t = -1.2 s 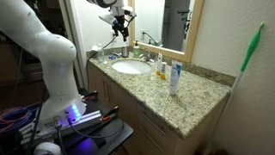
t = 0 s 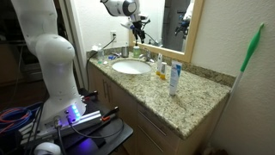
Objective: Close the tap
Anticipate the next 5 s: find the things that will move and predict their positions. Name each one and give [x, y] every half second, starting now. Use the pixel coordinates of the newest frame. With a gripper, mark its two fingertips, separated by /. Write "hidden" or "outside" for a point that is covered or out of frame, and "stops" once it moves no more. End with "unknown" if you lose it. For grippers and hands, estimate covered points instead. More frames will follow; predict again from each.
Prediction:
black robot gripper: [137, 40]/[143, 43] [140, 42]/[146, 45] [141, 44]/[148, 47] [140, 47]/[146, 49] [142, 48]/[146, 50] [142, 49]/[145, 51] [142, 50]/[144, 51] [143, 51]/[144, 51] [143, 51]/[144, 52] [142, 52]/[144, 52] [142, 54]/[143, 54]

